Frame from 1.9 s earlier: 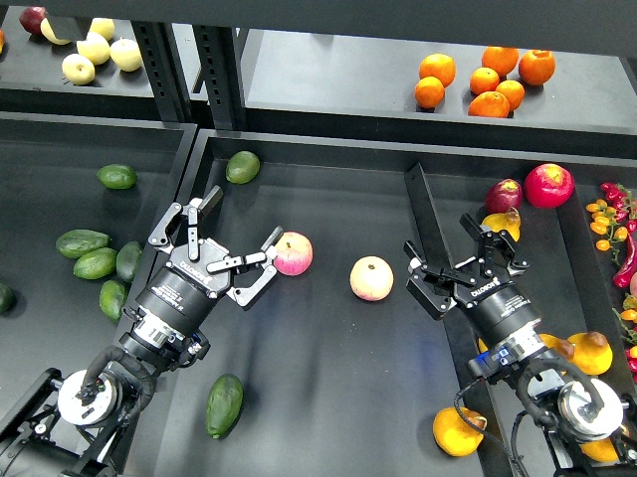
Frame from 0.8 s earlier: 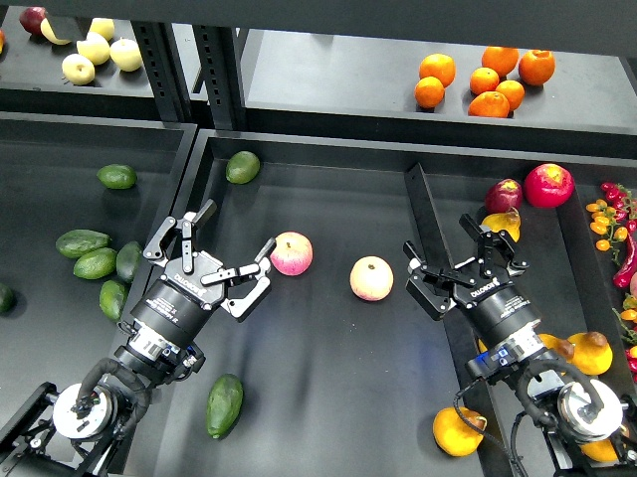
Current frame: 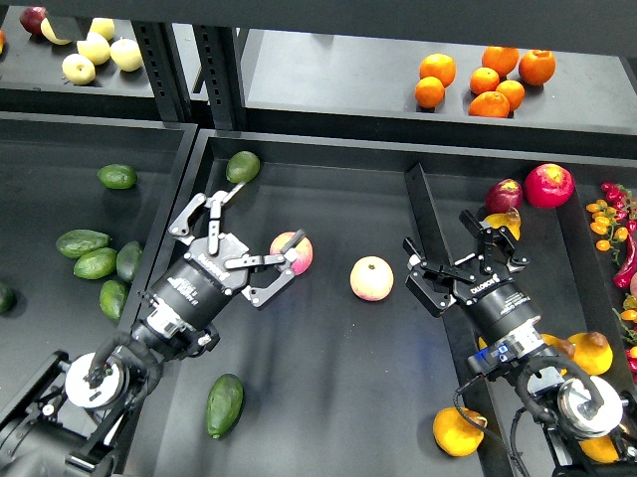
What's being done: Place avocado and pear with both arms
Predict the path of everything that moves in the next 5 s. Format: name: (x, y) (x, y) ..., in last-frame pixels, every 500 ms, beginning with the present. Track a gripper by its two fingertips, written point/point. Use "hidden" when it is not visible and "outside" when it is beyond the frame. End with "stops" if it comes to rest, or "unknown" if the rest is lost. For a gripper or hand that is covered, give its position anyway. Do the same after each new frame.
robot's left gripper: (261, 193)/(310, 239) (274, 219)/(294, 283) (290, 246)/(276, 308) (282, 299)/(236, 335) (265, 328)/(211, 338) (258, 362)/(204, 354) (263, 378)/(211, 363) (248, 383)/(196, 368) (242, 389)/(190, 376) (235, 392)/(183, 382) (228, 396)/(189, 388)
robot's right gripper: (462, 225)/(411, 246) (466, 219)/(415, 240) (481, 209)/(429, 227) (481, 199)/(430, 217) (480, 194)/(429, 212) stops

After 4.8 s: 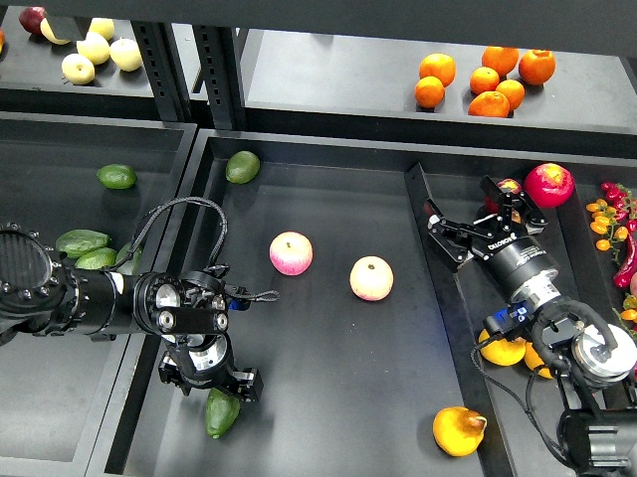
long green avocado: (224, 405) (225, 407) (236, 412) (242, 373) (190, 301) (141, 274) (99, 296) (88, 321) (87, 340) (86, 356) (87, 357)
robot's left gripper: (231, 395)/(184, 386) (223, 395)/(198, 391) (227, 401)/(224, 401) (252, 348)/(248, 348) (196, 279)/(192, 281) (92, 258)/(88, 260) (72, 288)/(67, 291) (73, 325)/(66, 330) (72, 350)/(62, 358) (73, 347)/(51, 365) (75, 337)/(39, 364)
robot's right gripper: (484, 193)/(433, 210) (485, 193)/(434, 210) (485, 193)/(434, 210) (483, 192)/(432, 210) (481, 192)/(430, 210) (479, 194)/(428, 213) (477, 197)/(426, 216) (475, 198)/(424, 218) (472, 199)/(422, 220) stops

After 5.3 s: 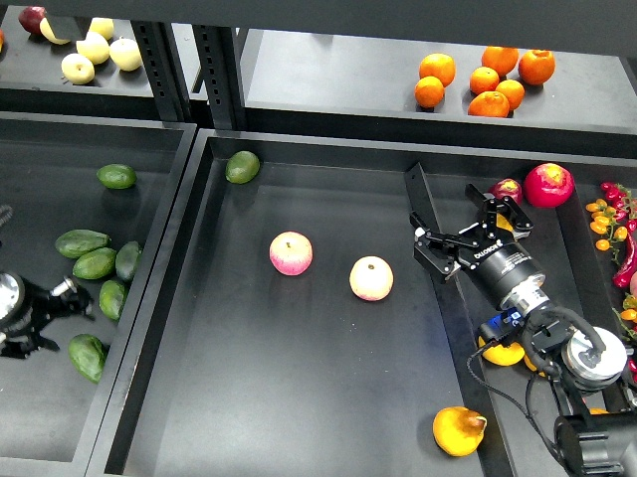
robot's left gripper: (79, 299)/(36, 339) (72, 181)/(51, 233) (98, 107)/(105, 169) (175, 109)/(205, 165) (226, 104)/(268, 152) (235, 167)/(278, 209) (228, 207)/(269, 247) (229, 222)/(270, 262) (230, 226)/(270, 266) stops
robot's right gripper: (470, 201)/(419, 223) (468, 218)/(419, 240) (468, 228)/(419, 251) (482, 233)/(435, 264) (505, 233)/(466, 278) (515, 211)/(500, 273) (497, 257)/(515, 315) (487, 329)/(529, 370) (472, 378)/(522, 406) (458, 387)/(507, 410) (453, 391)/(497, 412)

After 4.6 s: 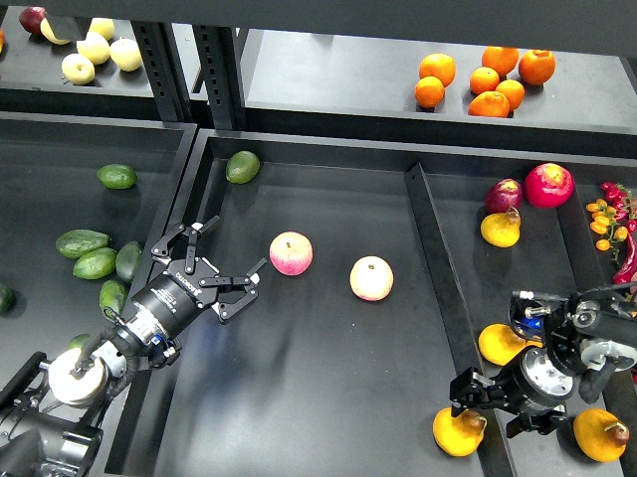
yellow pear: (459, 431) (459, 431) (458, 432) (450, 436) (433, 376) (478, 370) (538, 394) (568, 416) (554, 422) (546, 423) (541, 429)
robot's right gripper: (458, 390)/(505, 413) (453, 392)/(496, 412) (456, 401)/(483, 415) (455, 410)/(468, 418) (441, 339)/(452, 350) (537, 325)/(546, 339) (585, 375)/(596, 391) (584, 398)/(596, 415) (568, 398)/(582, 415) (556, 401)/(571, 419) (550, 398)/(572, 425)

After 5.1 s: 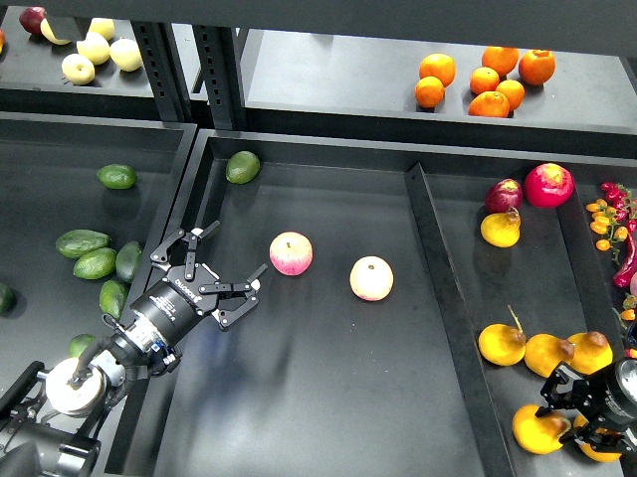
robot's left gripper: (230, 233)/(271, 274) (230, 233)/(271, 274) (229, 236)/(270, 276) (229, 237)/(270, 277) (228, 238)/(270, 278) (228, 241)/(269, 281) (226, 242)/(267, 282) (229, 238)/(270, 279) (233, 217)/(275, 259) (233, 217)/(275, 259) unknown
robot's right gripper: (550, 397)/(573, 425) (544, 363)/(583, 411) (539, 271)/(557, 327) (491, 175)/(474, 235) (460, 164)/(420, 213) (440, 197)/(392, 228) (453, 253)/(405, 276) (460, 256)/(411, 278) (455, 224)/(405, 248) (454, 225)/(404, 248) unknown

